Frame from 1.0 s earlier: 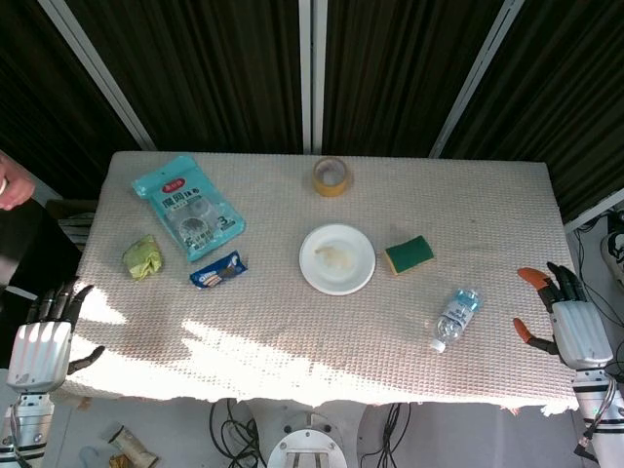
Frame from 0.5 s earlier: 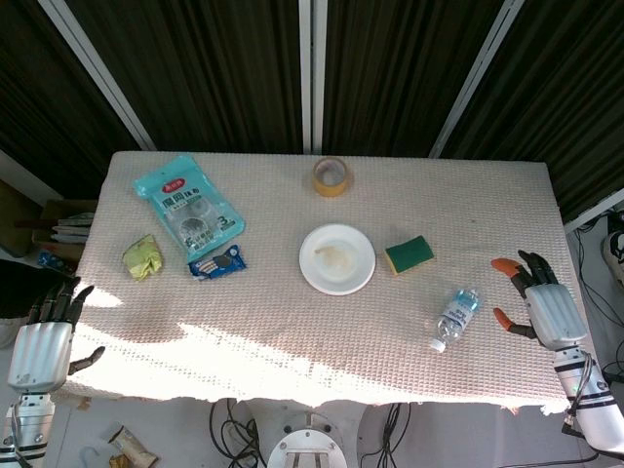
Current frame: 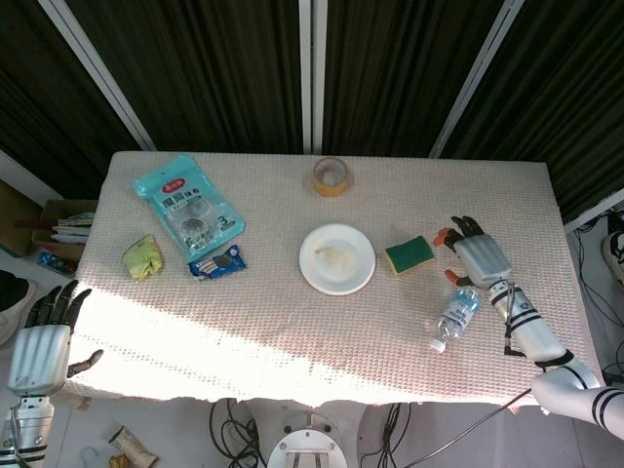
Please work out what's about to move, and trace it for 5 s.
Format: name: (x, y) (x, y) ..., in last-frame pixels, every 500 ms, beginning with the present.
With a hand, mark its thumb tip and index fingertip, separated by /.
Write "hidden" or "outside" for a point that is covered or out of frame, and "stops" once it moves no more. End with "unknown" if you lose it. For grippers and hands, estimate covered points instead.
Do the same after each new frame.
green and yellow sponge: (409, 254) (409, 254) (410, 256) (409, 255) (395, 251) (355, 248) (336, 249) (335, 253) (335, 256) (341, 267) (342, 268)
left robot hand: (101, 352)/(90, 291) (100, 351)/(89, 290) (99, 351)/(88, 290) (99, 351)/(88, 290) (99, 351)/(87, 290) (95, 352)/(83, 291) (91, 354)/(78, 294) stops
right robot hand: (448, 272)/(435, 243) (430, 268)/(416, 241) (421, 265)/(408, 239) (421, 263)/(409, 241) (408, 256)/(396, 236) (365, 255)/(353, 234) (345, 257)/(333, 236) (344, 261)/(331, 240) (344, 264)/(331, 243) (350, 275)/(337, 254) (351, 276)/(338, 255)

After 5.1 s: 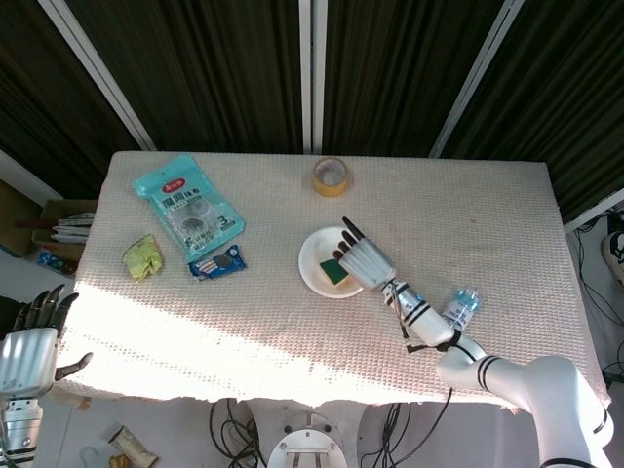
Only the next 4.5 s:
green and yellow sponge: (342, 268) (339, 265) (333, 272) (335, 279) (332, 266) (330, 262) (329, 261) (376, 242) (404, 248) (408, 249)
right robot hand: (351, 276)/(338, 255) (348, 273)/(335, 252) (342, 279)/(330, 259) (344, 285)/(331, 265) (341, 274)/(330, 253) (338, 270)/(327, 249) (337, 269)/(324, 249) (386, 251)/(375, 229) (416, 254)/(403, 224) (472, 276)/(467, 228)

